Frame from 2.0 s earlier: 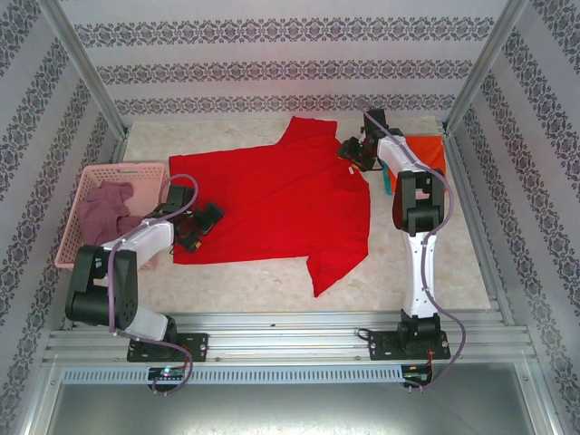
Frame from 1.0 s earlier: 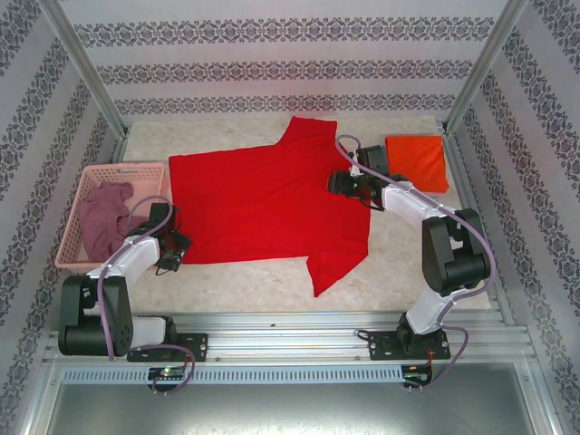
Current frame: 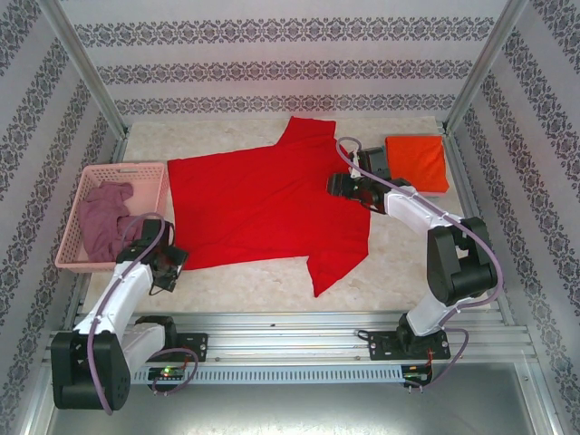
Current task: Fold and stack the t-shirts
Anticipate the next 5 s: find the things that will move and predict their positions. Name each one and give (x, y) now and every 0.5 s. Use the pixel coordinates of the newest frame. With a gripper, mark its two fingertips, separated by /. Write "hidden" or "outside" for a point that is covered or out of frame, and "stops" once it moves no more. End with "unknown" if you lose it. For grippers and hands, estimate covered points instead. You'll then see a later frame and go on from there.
robot's left gripper: (173, 279)/(182, 260) (177, 249)/(186, 233) (181, 246)/(186, 238) (181, 246)/(186, 238) (184, 244)/(192, 233) (187, 253)/(193, 246) (187, 249)/(189, 246) (183, 256)/(186, 252) (184, 257)/(184, 257) (178, 284)/(180, 282) (175, 301)/(185, 289)

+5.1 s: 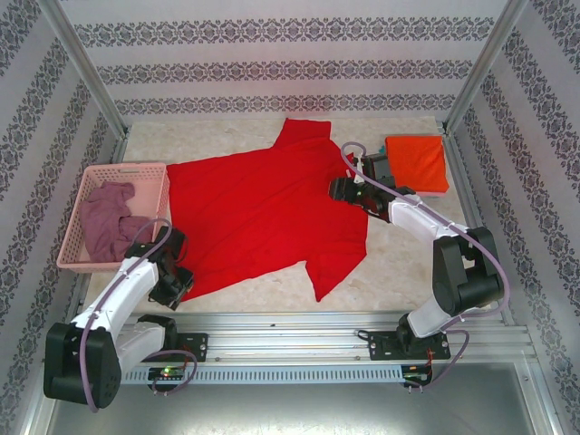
robot's left gripper: (178, 302)/(186, 291) (179, 304)/(186, 293) (180, 301)/(187, 291) (184, 295)/(184, 294) stops
robot's right gripper: (333, 188)/(350, 192) (333, 191)/(350, 194) (333, 193)/(350, 197) (344, 198)/(362, 202) (355, 251)/(371, 255) (347, 248)/(361, 250) (343, 254)/(356, 256) (356, 255)/(368, 258) (360, 262)/(370, 267) (356, 263)/(366, 268) (363, 269)/(363, 269)

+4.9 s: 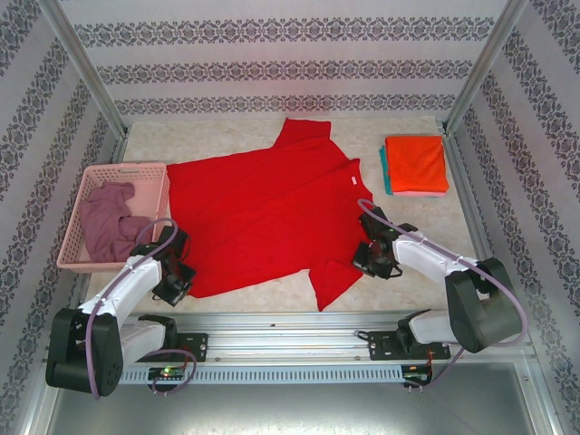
red t-shirt: (274, 217) (275, 217) (267, 204) (266, 197) (265, 192) (265, 191) (265, 190) stops
robot's left gripper: (184, 292)/(184, 292) (185, 286)/(185, 286) (184, 267)/(185, 267) (182, 268)/(182, 268) (181, 265)/(181, 265) (177, 257)/(177, 257) (174, 247)/(174, 247) (169, 235)/(169, 235) (169, 229)/(169, 229) (171, 227)/(171, 227) (173, 224)/(173, 224)
robot's right gripper: (363, 269)/(363, 270) (364, 252)/(364, 252) (349, 210)/(349, 210) (337, 187)/(337, 187) (333, 173)/(333, 173) (332, 167)/(332, 167) (330, 166)/(330, 166) (333, 162)/(333, 162) (334, 159)/(334, 159) (334, 162)/(334, 162) (334, 164)/(334, 164)

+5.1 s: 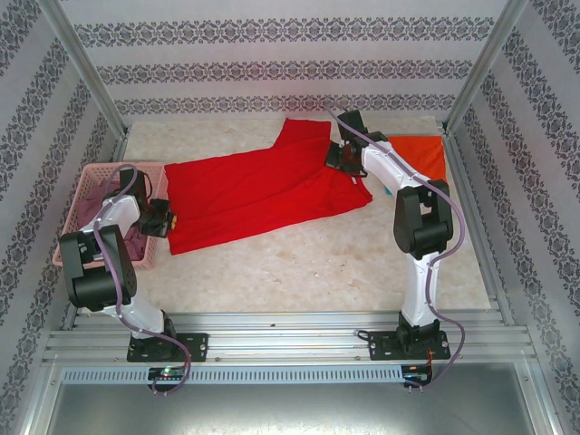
red t-shirt: (266, 187) (266, 186) (266, 186) (266, 186) (275, 199) (284, 213) (285, 214) (285, 215) (285, 214) (286, 214) (292, 214)
robot's left gripper: (173, 223)/(173, 223) (171, 211)/(171, 211) (167, 216)/(180, 188) (198, 216)/(218, 194) (198, 238)/(218, 216) (199, 252)/(220, 231) (200, 236)/(222, 215) (194, 251)/(216, 230) (186, 243)/(211, 225) (194, 225)/(219, 207) (196, 209)/(220, 191)
robot's right gripper: (335, 164)/(335, 164) (338, 164)/(338, 164) (330, 167)/(348, 173) (330, 182)/(344, 188) (339, 209)/(354, 218) (342, 243)/(356, 253) (332, 223)/(349, 230) (330, 251)/(347, 256) (336, 239)/(355, 246) (319, 198)/(337, 202) (336, 202)/(354, 206)

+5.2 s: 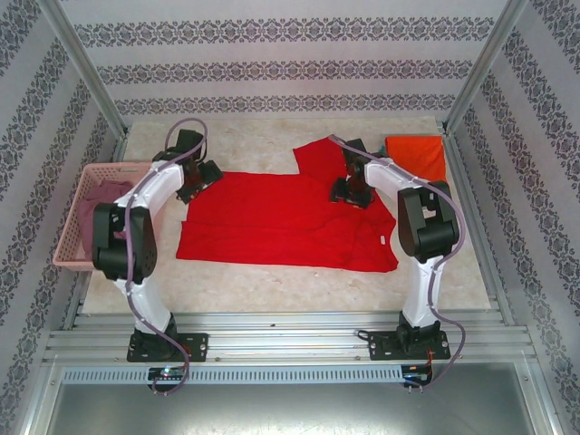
robot's left gripper: (193, 194)/(214, 179) (189, 175)/(200, 168) (187, 174)/(196, 168) (188, 174)/(197, 169) (193, 171)/(194, 171) stops
robot's right gripper: (336, 201)/(354, 205) (332, 186)/(350, 190) (333, 188)/(350, 192) (333, 191)/(351, 196) (333, 191)/(350, 196) (348, 146)/(362, 149) (349, 156)/(357, 159) (349, 164)/(357, 169) (350, 168)/(351, 169) (347, 170)/(347, 170) (348, 159)/(348, 159)

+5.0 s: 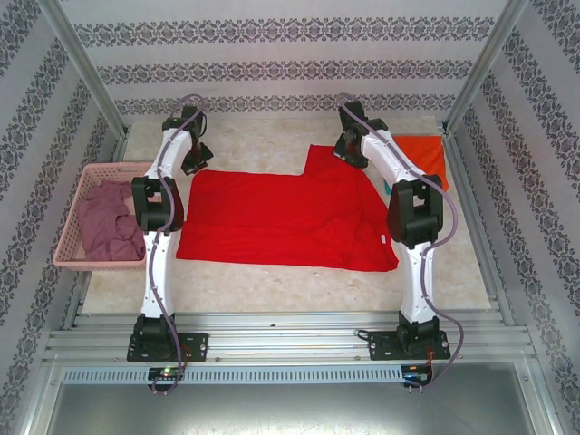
red t-shirt: (294, 216) (291, 216) (290, 217) (289, 220) (288, 223) (288, 230) (288, 234) (288, 238) (286, 232) (285, 227) (288, 237)
robot's left gripper: (197, 170)/(197, 170) (192, 164)/(192, 164) (191, 172)/(191, 172) (192, 175)/(192, 175) (191, 185)/(191, 185) (183, 198)/(183, 198) (185, 198)/(185, 198) (183, 205)/(183, 205) (186, 201)/(186, 201) (183, 159)/(183, 159) (185, 200)/(185, 200)
robot's right gripper: (348, 159)/(348, 159) (351, 161)/(351, 161) (356, 162)/(356, 162) (358, 164)/(358, 164) (364, 180)/(364, 180) (371, 194)/(371, 194) (376, 207)/(376, 207) (378, 226)/(378, 226) (375, 223)/(375, 223) (371, 194)/(371, 194) (375, 229)/(375, 229)

